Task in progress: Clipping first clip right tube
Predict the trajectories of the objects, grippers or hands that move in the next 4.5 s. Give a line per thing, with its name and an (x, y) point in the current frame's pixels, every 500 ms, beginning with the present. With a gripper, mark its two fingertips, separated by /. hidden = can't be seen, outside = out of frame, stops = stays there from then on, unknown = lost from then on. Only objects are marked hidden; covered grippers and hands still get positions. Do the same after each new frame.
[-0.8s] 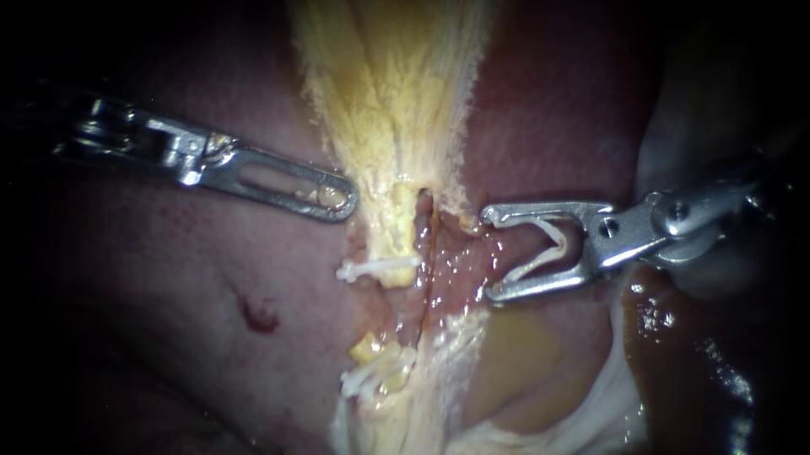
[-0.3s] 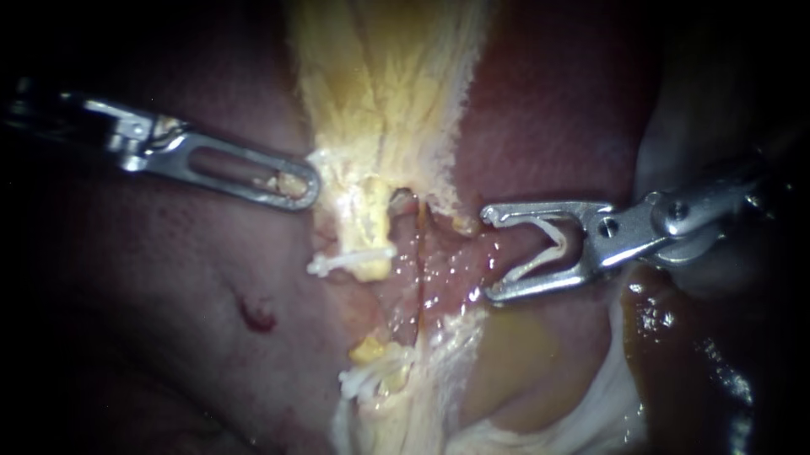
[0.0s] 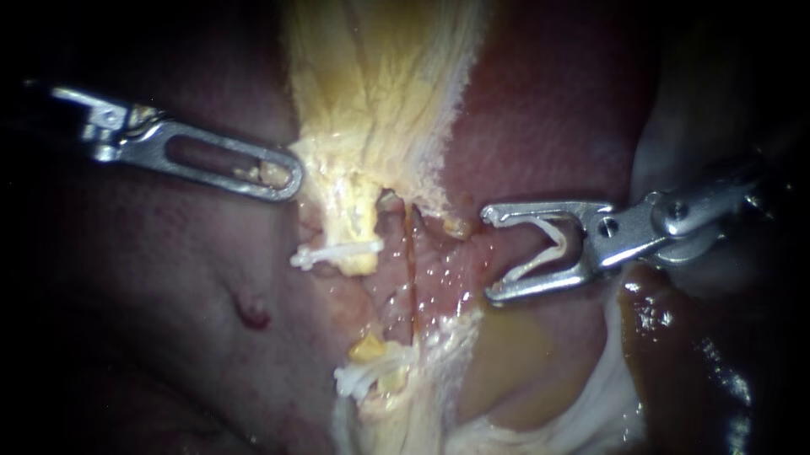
white surgical clip: (533, 250) (491, 283) (465, 291) (439, 299) (428, 305) (425, 321) (433, 349) (433, 350) (427, 347) (421, 345)
right gripper: (483, 214)/(489, 294) (448, 249)/(449, 325) (421, 261)/(425, 334) (394, 273)/(401, 343) (381, 282)/(390, 349) (378, 296)/(385, 364) (376, 326)/(390, 398) (377, 327)/(392, 399) (375, 334)/(385, 384) (373, 341)/(378, 368)

